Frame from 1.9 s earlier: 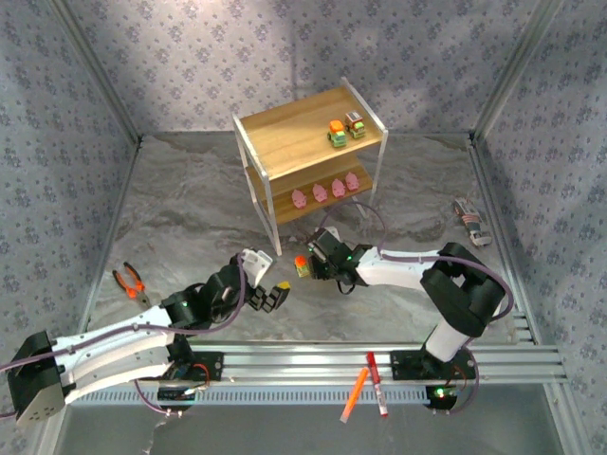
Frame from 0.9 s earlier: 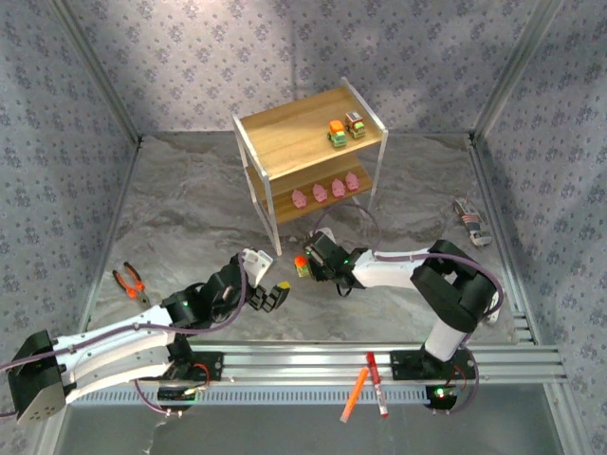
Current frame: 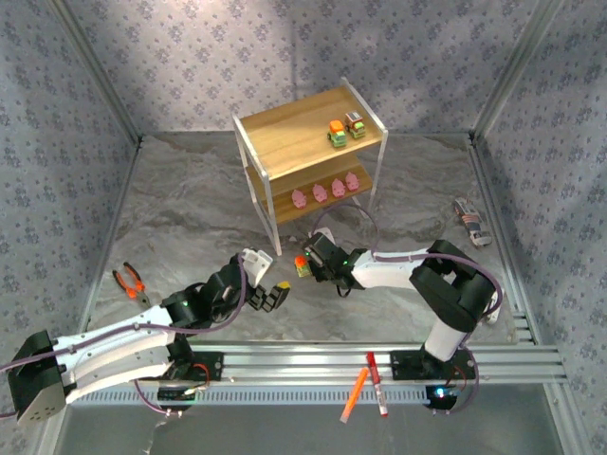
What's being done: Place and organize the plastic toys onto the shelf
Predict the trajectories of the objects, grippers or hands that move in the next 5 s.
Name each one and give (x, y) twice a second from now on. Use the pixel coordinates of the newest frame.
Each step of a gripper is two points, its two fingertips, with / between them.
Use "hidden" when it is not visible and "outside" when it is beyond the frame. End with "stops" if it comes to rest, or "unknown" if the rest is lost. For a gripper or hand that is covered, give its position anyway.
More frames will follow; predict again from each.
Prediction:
green toy truck with pink top: hidden hidden hidden hidden hidden (325, 222) (319, 208) (315, 195) (312, 177) (316, 151) (318, 137)
robot's left gripper: (258, 261)/(286, 282) (258, 261)/(286, 282) (259, 261)/(286, 283) (263, 264)/(289, 287) (264, 262)/(290, 285) (259, 262)/(285, 285) (254, 258)/(282, 281) (247, 255)/(276, 275) (242, 253)/(272, 272) stops
robot's right gripper: (318, 263)/(326, 260) (318, 262)/(326, 259) (321, 257)/(328, 254) (329, 252)/(337, 250) (328, 239)/(337, 237) (325, 226)/(334, 223) (318, 207)/(327, 203) (311, 196)/(321, 192) (308, 177)/(317, 173) (311, 154)/(321, 151) (316, 140)/(326, 137)

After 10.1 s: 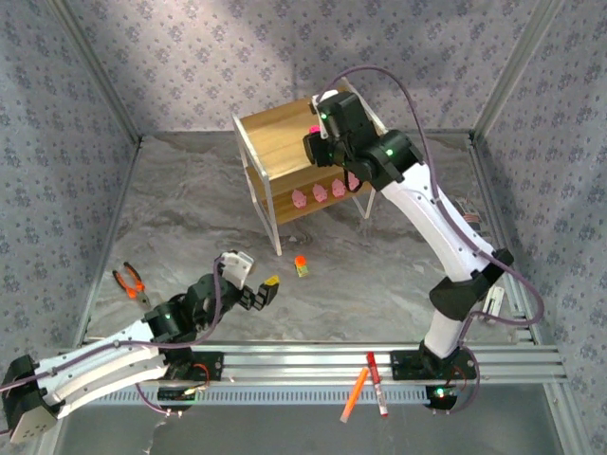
robot's right gripper: (313, 142)/(330, 137) (320, 153)/(338, 147) (317, 197)/(334, 191) (317, 228)/(333, 223) (311, 246)/(326, 242) (301, 260)/(316, 256) (294, 267)/(311, 263) stops

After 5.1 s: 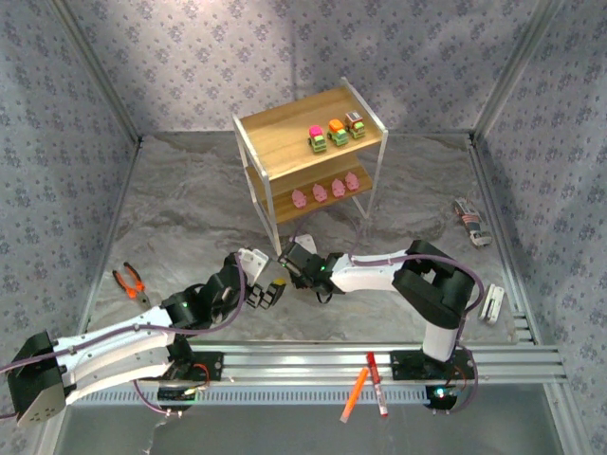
green toy truck with orange top: hidden hidden hidden hidden hidden hidden hidden hidden (318, 229) (317, 215) (312, 209)
robot's right gripper: (297, 271)/(310, 267) (299, 270)/(309, 266) (299, 269)/(308, 267) (299, 270)/(308, 267) (299, 266)/(308, 264) (302, 262)/(310, 259) (308, 253)/(317, 250) (314, 245)/(323, 243) (316, 233)/(326, 230) (313, 218)/(323, 215) (308, 213)/(318, 209)

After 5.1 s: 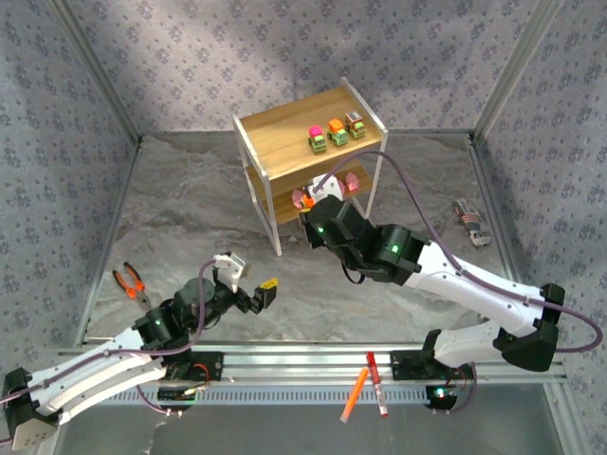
green toy truck with orange top: (310, 209) (305, 205) (298, 187) (297, 156) (294, 151) stops
robot's right gripper: (307, 211)/(317, 207) (301, 207)/(311, 203) (294, 189)/(304, 185) (294, 162)/(304, 159) (291, 156)/(301, 153) stops

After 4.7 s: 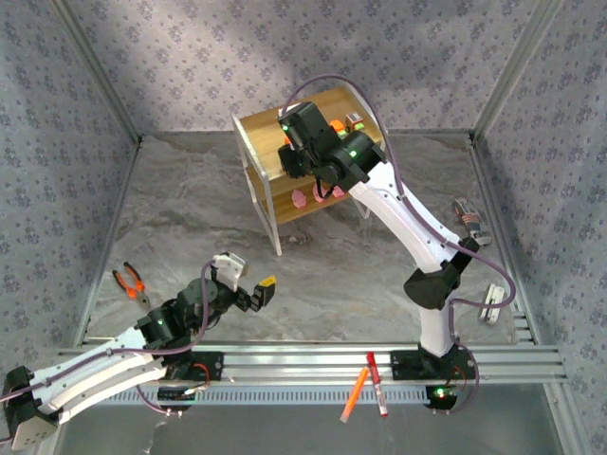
robot's left gripper: (244, 258)/(273, 277) (244, 258)/(273, 277) (244, 258)/(273, 277) (244, 258)/(274, 277) (244, 258)/(273, 277) (243, 258)/(273, 276) (242, 258)/(272, 276) (242, 256)/(272, 274) (249, 246)/(280, 265) (224, 223)/(260, 235) (173, 211)/(209, 209)
robot's right gripper: (289, 156)/(302, 151) (289, 156)/(302, 151) (288, 157)/(303, 151) (287, 157)/(305, 150) (287, 155)/(310, 145) (302, 158)/(330, 147) (326, 183)/(365, 168) (345, 210)/(387, 198) (367, 227)/(406, 222) (387, 224)/(427, 225) (390, 223)/(430, 222)

